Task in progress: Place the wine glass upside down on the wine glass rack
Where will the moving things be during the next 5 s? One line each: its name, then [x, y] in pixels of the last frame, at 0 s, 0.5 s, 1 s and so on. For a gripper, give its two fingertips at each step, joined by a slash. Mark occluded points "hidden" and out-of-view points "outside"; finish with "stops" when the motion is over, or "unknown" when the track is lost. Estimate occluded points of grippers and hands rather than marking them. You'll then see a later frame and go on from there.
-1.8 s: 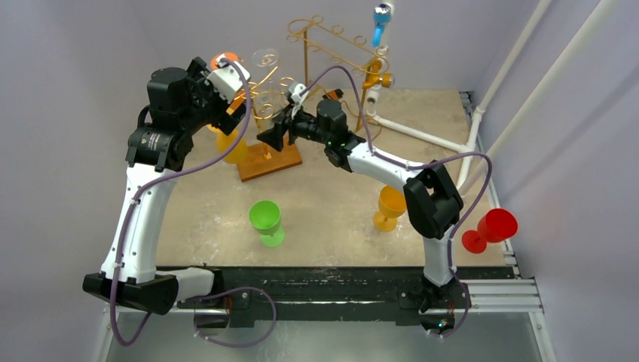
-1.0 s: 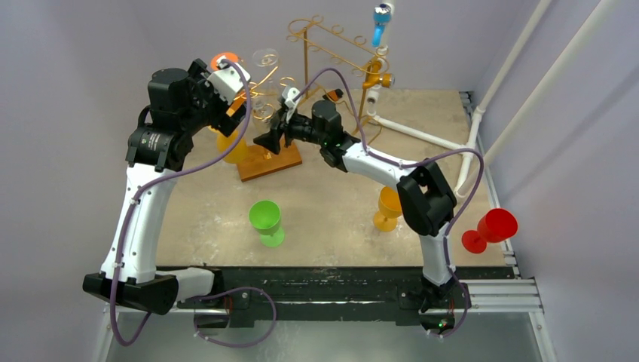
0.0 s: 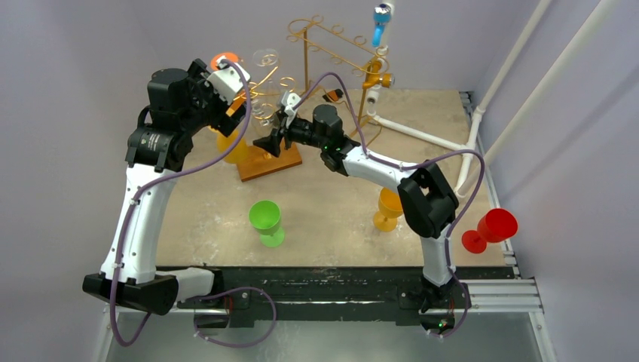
robot's left gripper: [210, 84]/[239, 110] [210, 84]/[239, 110] [210, 84]/[239, 110] [210, 84]/[239, 110] [210, 84]/[239, 111] [210, 85]/[238, 111] [210, 85]/[239, 112] [214, 86]/[244, 111] [222, 84]/[247, 105] [223, 71]/[247, 90] [228, 75]/[247, 92]
robot's right gripper: [254, 142]/[262, 122] [252, 139]/[261, 119] [254, 142]/[262, 121] [257, 141]/[266, 120] [261, 141]/[271, 121] [261, 139]/[275, 115] [273, 145]/[289, 122] [295, 90]/[307, 80] [290, 74]/[303, 68] [290, 82]/[297, 79] [291, 81]/[295, 80]

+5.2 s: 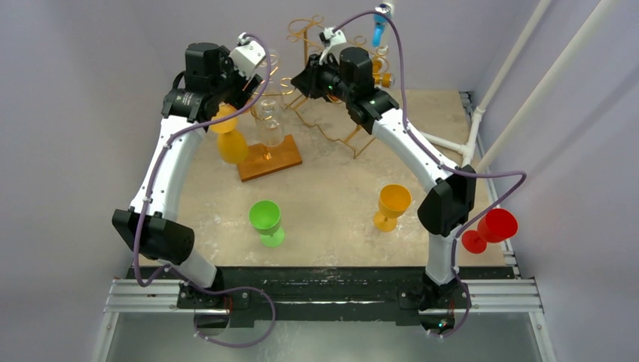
yellow wine glass: [230, 136] [228, 134] [220, 124] [221, 121] [221, 121] [220, 123] [220, 124] [219, 124] [217, 124] [214, 124] [210, 123]
orange wine glass: [233, 84] [235, 82] [243, 76] [245, 75] [245, 75] [246, 75] [246, 75] [246, 76] [247, 77] [247, 78] [249, 82]
clear wine glass: [270, 123] [267, 123] [255, 125] [255, 125] [255, 125] [254, 125] [254, 125] [253, 126] [247, 129] [240, 132] [232, 137]
clear champagne flute: [270, 82] [271, 82] [278, 83] [279, 83] [279, 83] [279, 83] [279, 83] [279, 84] [277, 87] [276, 90] [277, 96]
robot's left gripper: [228, 75]/[247, 91] [228, 76]/[246, 91] [225, 73]/[243, 88] [226, 70]/[243, 84] [226, 70]/[243, 84] [225, 73]/[242, 87] [225, 73]/[242, 87] [224, 73]/[241, 87] [221, 74]/[238, 87] [216, 67]/[233, 80] [217, 67]/[234, 80]
robot's right gripper: [292, 82]/[295, 81] [291, 84]/[293, 83] [286, 91]/[288, 91] [258, 127]/[260, 126] [272, 121]/[283, 115] [279, 91]/[291, 87] [279, 90]/[289, 88] [280, 91]/[283, 91] [276, 98]/[279, 98] [265, 107]/[268, 107] [263, 108]/[270, 107]

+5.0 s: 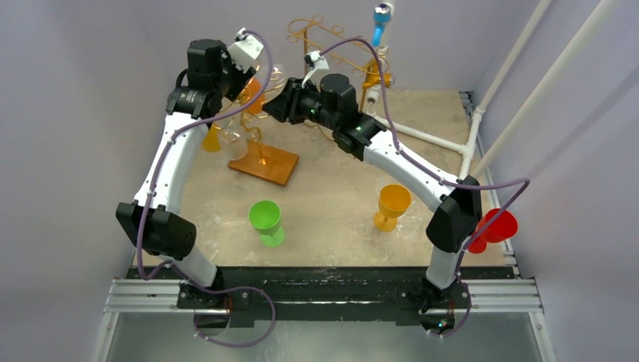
yellow wine glass: [390, 207] [390, 207] [390, 207] [390, 207] [390, 207] [390, 207] [365, 176] [332, 97] [301, 97] [277, 116] [263, 136]
orange wine glass: [250, 83] [264, 85] stops
clear champagne flute: [278, 97] [283, 110] stops
robot's left gripper: [218, 67]/[235, 80] [223, 67]/[240, 81] [215, 57]/[242, 78] [205, 46]/[240, 69] [200, 56]/[237, 78] [208, 74]/[238, 95] [221, 82]/[250, 106] [250, 92]/[271, 119] [267, 100]/[272, 106] [244, 72]/[246, 74] [232, 87]/[234, 89]
robot's right gripper: [262, 109]/[270, 108] [262, 114]/[272, 112] [272, 119]/[294, 113] [308, 111]/[333, 107] [364, 164]/[388, 164] [376, 197]/[390, 197] [363, 167]/[363, 167] [349, 93]/[349, 93] [307, 99]/[308, 99] [309, 132]/[329, 116] [291, 131]/[309, 107]

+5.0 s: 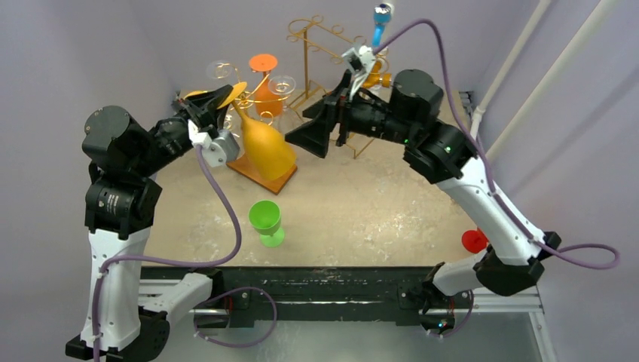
yellow wine glass: [263, 138] [259, 131] [256, 124] [272, 116] [280, 117] [285, 121] [281, 128] [274, 133] [269, 136] stops
robot's left gripper: [233, 87]/[234, 89] [236, 81]/[237, 84] [238, 81]/[239, 84] [222, 56]/[245, 97] [204, 64]/[238, 102] [197, 79]/[233, 110] [195, 78]/[231, 109] stops
robot's right gripper: [287, 134]/[304, 111] [263, 149]/[274, 126] [246, 157]/[257, 138] [257, 154]/[266, 137] [284, 145]/[300, 132] [277, 143]/[292, 130] [275, 146]/[291, 134] [265, 158]/[281, 146] [262, 160]/[277, 148] [263, 160]/[278, 147] [260, 155]/[275, 140]

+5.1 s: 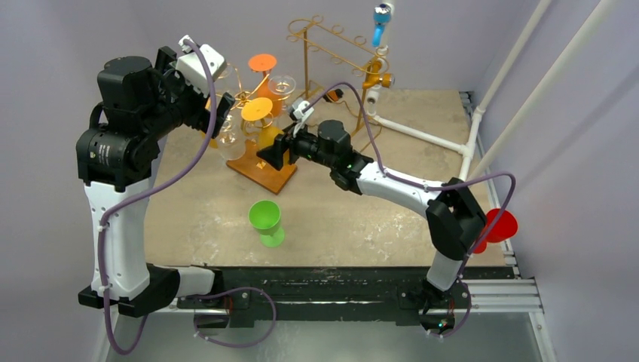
yellow wine glass: [267, 131] [272, 138] [277, 140] [301, 118] [336, 106] [331, 114] [328, 119] [327, 119] [328, 128] [325, 128] [322, 123]
gold rack with wooden base: [255, 136] [255, 136] [255, 136] [258, 139] [287, 155] [286, 162] stops
yellow wine glass: [208, 120] [208, 120] [208, 120] [217, 127] [297, 170] [286, 180] [290, 190] [288, 191] [282, 193] stops
orange wine glass: [269, 88] [269, 88] [269, 88] [262, 89] [254, 121] [256, 138] [262, 157] stops
clear wine glass: [229, 138] [229, 138] [229, 138] [245, 136] [318, 138] [315, 147] [314, 157] stops
clear champagne flute: [284, 108] [284, 108] [284, 108] [285, 103] [286, 104] [278, 120] [275, 133] stops
clear wine glass: [228, 92] [228, 92] [228, 92] [226, 98] [253, 152] [239, 168] stops
robot's left gripper: [192, 79]/[229, 107] [192, 79]/[229, 107] [192, 78]/[228, 107] [196, 81]/[231, 109] [203, 97]/[236, 123] [221, 105]/[250, 130] [223, 115]/[251, 141] [222, 115]/[249, 140] [221, 113]/[248, 139] stops
robot's right gripper: [259, 152]/[274, 136] [260, 157]/[274, 142] [263, 160]/[282, 146] [303, 131]/[327, 122] [330, 123]/[356, 119] [326, 129]/[350, 123] [323, 137]/[347, 128] [321, 136]/[345, 127] [321, 149]/[344, 137] [313, 146]/[335, 133] [311, 142]/[333, 128]

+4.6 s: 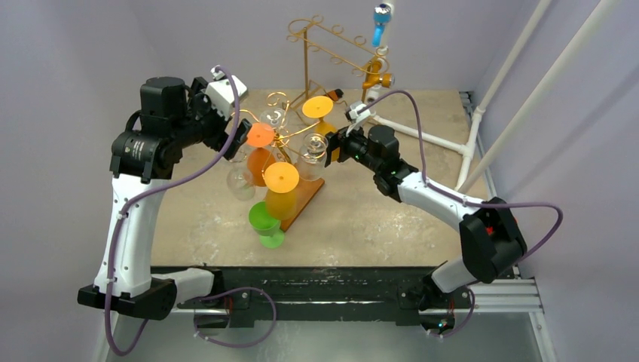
robot's left gripper: [219, 110]/[247, 137] [219, 108]/[247, 135] [218, 107]/[246, 134] [218, 106]/[246, 133] [217, 104]/[246, 132] [218, 103]/[246, 131] [221, 103]/[249, 131] [224, 110]/[250, 137] [221, 99]/[249, 125] [218, 100]/[244, 120] [220, 103]/[241, 121]
robot's right gripper: [312, 146]/[334, 133] [310, 139]/[332, 125] [308, 143]/[330, 128] [312, 144]/[333, 129] [316, 146]/[338, 131] [314, 145]/[336, 131] [313, 152]/[334, 137] [319, 175]/[339, 163] [328, 180]/[348, 168] [339, 171]/[359, 162] [340, 151]/[359, 138]

